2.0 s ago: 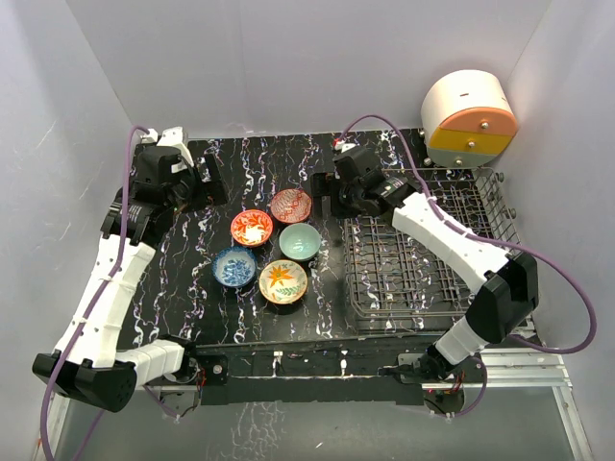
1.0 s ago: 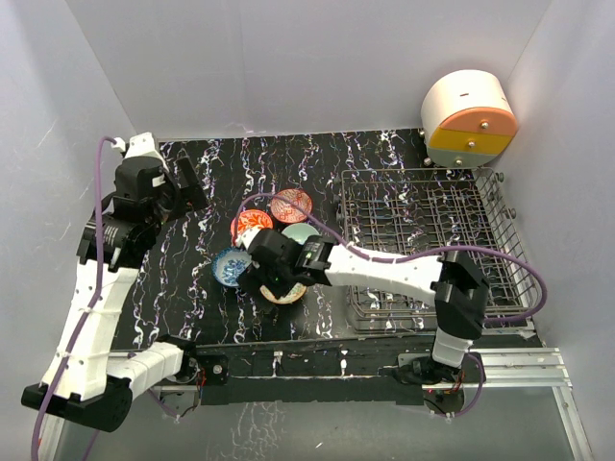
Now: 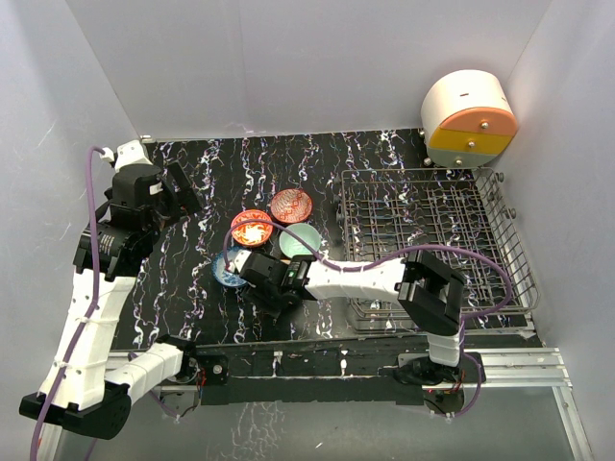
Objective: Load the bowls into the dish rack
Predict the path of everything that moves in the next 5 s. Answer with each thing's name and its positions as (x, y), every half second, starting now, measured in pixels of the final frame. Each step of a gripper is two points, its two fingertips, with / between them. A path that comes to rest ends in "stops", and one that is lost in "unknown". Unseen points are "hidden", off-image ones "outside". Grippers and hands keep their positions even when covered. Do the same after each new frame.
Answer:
cream bowl with orange flower: hidden (284, 283) (319, 199) (362, 195) (362, 197) (361, 198) (366, 202) (370, 205) stops
robot's left gripper: (152, 210)/(192, 194) (151, 211)/(191, 194) (151, 211)/(190, 194) (155, 208)/(194, 192) (159, 204)/(199, 190) (165, 199)/(204, 184) (168, 197)/(206, 183) stops
robot's right gripper: (271, 307)/(281, 291) (275, 297)/(277, 294) (273, 242)/(275, 240) (358, 183)/(359, 183) (363, 185)/(364, 186) (363, 185)/(364, 186) (366, 189)/(366, 192) (372, 191)/(372, 193) (376, 192)/(375, 194) (372, 188)/(371, 190) (370, 186)/(370, 189)

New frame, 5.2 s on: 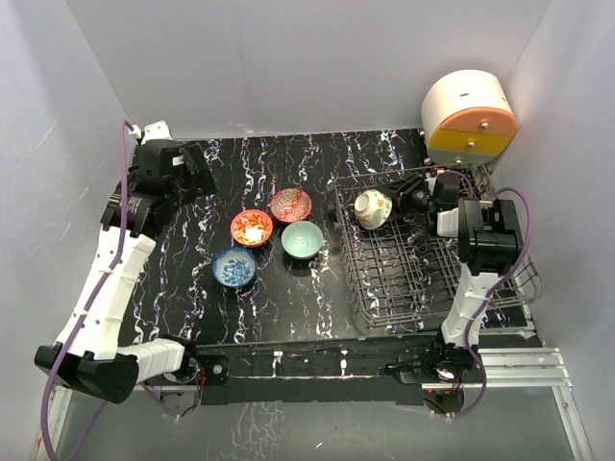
pale green bowl: (302, 240) (302, 240) (302, 240) (302, 240) (302, 240) (302, 240) (307, 238) (300, 238) (334, 222) (362, 220) (371, 232)
robot's left gripper: (169, 193)/(208, 180) (171, 192)/(210, 179) (174, 191)/(212, 178) (174, 190)/(212, 178) (164, 191)/(204, 178) (162, 195)/(202, 181) (162, 195)/(201, 182) (161, 195)/(201, 181) (162, 194)/(202, 181) (171, 190)/(210, 178) (172, 178)/(211, 166)
robot's right gripper: (375, 188)/(376, 195) (379, 194)/(390, 208) (387, 195)/(411, 206) (320, 190)/(350, 187) (277, 260)/(298, 244) (288, 258)/(302, 246) (292, 261)/(300, 254) (283, 255)/(285, 253) (343, 203)/(345, 203) (363, 229)/(364, 230) (369, 229)/(369, 230)

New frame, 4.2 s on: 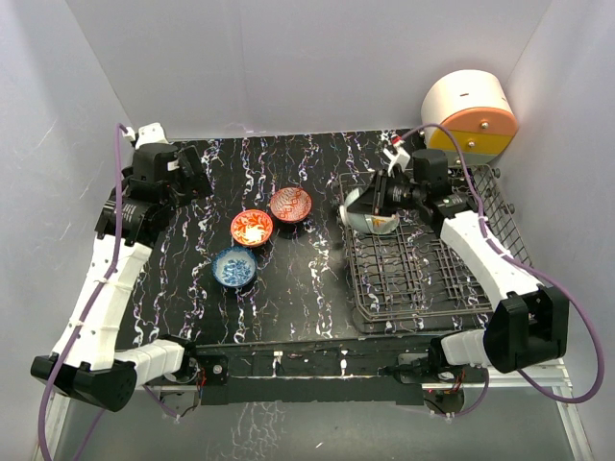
pale green bowl: (357, 211) (365, 224) (373, 236) (382, 245) (389, 252) (391, 254) (391, 254) (391, 254) hidden (391, 254) (391, 254)
robot's left gripper: (163, 194)/(202, 181) (171, 188)/(210, 176) (172, 178)/(212, 166) (173, 178)/(212, 165) (177, 178)/(215, 166) (183, 177)/(221, 166) (192, 187)/(229, 177) (177, 185)/(215, 173) (110, 189)/(150, 163) (89, 200)/(128, 170) (90, 202)/(129, 172)
robot's right gripper: (347, 208)/(348, 208) (365, 230)/(365, 231) (368, 230)/(369, 231) (384, 228)/(385, 235) (399, 235)/(404, 245) (402, 233)/(413, 246) (377, 192)/(396, 200) (276, 220)/(295, 212) (233, 284)/(247, 266) (229, 295)/(240, 277) (233, 300)/(241, 285)

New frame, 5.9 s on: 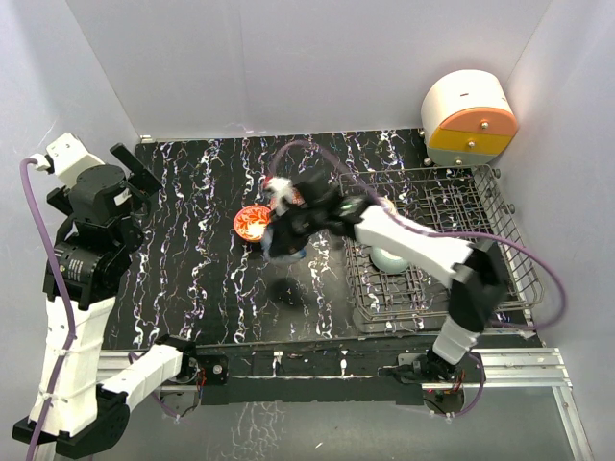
blue and white floral bowl: (283, 243) (357, 241) (365, 263) (371, 283) (380, 284) (388, 284) stops
robot's left gripper: (100, 195)/(139, 167) (133, 183)/(171, 161) (145, 171)/(184, 151) (162, 160)/(201, 144) (165, 158)/(203, 142) (165, 156)/(203, 140) (169, 157)/(206, 141) (178, 159)/(215, 145) (187, 167)/(223, 154) (188, 193)/(222, 180) (185, 193)/(219, 179)
robot's right gripper: (269, 254)/(271, 253) (356, 241)/(357, 241) (369, 257)/(369, 258) (371, 267)/(371, 269) (384, 263)/(384, 268) (394, 261)/(398, 270) (403, 262)/(413, 273) (411, 250)/(424, 262) (396, 241)/(418, 251) (393, 242)/(419, 248) (384, 245)/(410, 247)

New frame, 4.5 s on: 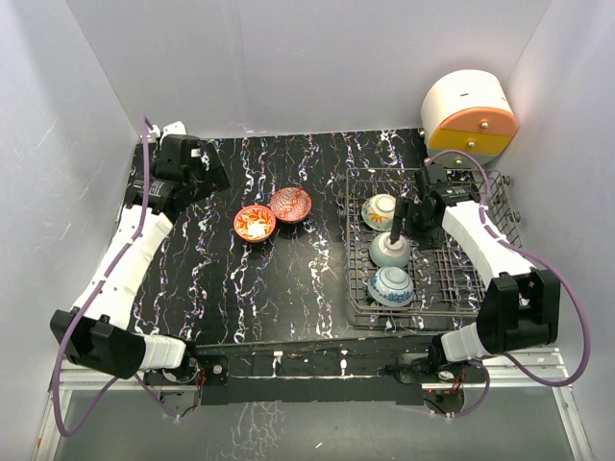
robot's left gripper: (188, 193)/(223, 180) (185, 193)/(219, 179) (183, 192)/(218, 178) (182, 193)/(217, 179) (181, 193)/(216, 179) (179, 194)/(214, 180) (178, 195)/(213, 181) (174, 197)/(210, 182) (173, 199)/(209, 184) stops
robot's right gripper: (393, 242)/(419, 248) (384, 245)/(410, 247) (387, 244)/(404, 245) (386, 239)/(403, 240) (385, 233)/(402, 234) (382, 235)/(406, 237) (378, 260)/(405, 261) (378, 273)/(406, 274) (379, 271)/(400, 272) (386, 263)/(404, 264) (389, 268)/(407, 269)

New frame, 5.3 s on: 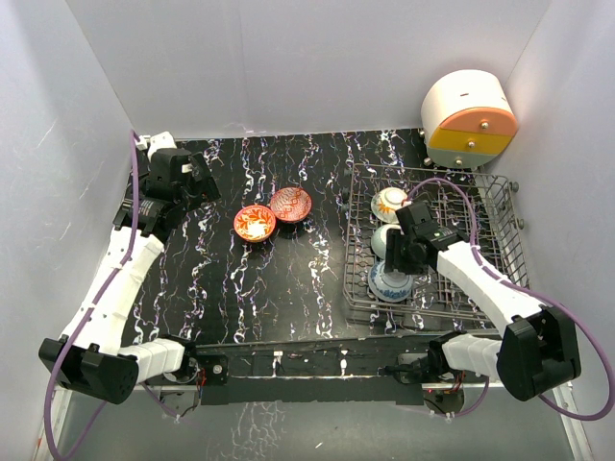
red patterned bowl with blue zigzag exterior: (291, 206) (291, 206) (291, 206) (291, 206) (291, 206) (291, 204) (294, 201) (309, 164) (363, 170) (425, 189) (444, 206)
robot's left gripper: (174, 202)/(210, 187) (173, 201)/(211, 187) (230, 195)/(266, 195) (285, 199)/(314, 212) (296, 212)/(318, 226) (306, 209)/(308, 211) (304, 207)/(306, 208) (335, 157)/(337, 157) (370, 159)/(371, 157) (427, 175)/(428, 173) (444, 194)/(444, 192)
robot's right gripper: (388, 269)/(405, 271) (383, 260)/(411, 263) (371, 222)/(406, 227) (400, 183)/(430, 200) (401, 182)/(429, 201) (401, 179)/(429, 199) (406, 161)/(433, 184) (415, 131)/(436, 158) (410, 93)/(424, 117) (404, 86)/(419, 99) (413, 103)/(430, 116)

